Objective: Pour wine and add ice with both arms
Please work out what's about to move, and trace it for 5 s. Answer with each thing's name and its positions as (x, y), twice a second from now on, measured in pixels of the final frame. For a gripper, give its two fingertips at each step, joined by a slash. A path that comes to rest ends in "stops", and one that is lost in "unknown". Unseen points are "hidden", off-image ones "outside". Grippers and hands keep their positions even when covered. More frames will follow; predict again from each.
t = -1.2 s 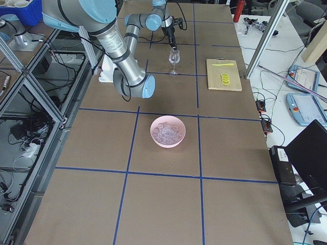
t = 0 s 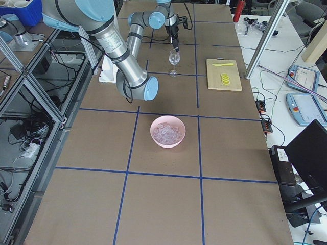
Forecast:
robot's right gripper: (178, 44)/(178, 52) (190, 56)/(193, 65) (194, 85)/(201, 96) (183, 122)/(189, 136) (168, 147)/(170, 163) (163, 152)/(164, 169) (166, 153)/(165, 170) (166, 154)/(165, 171) (164, 155)/(164, 172) stops

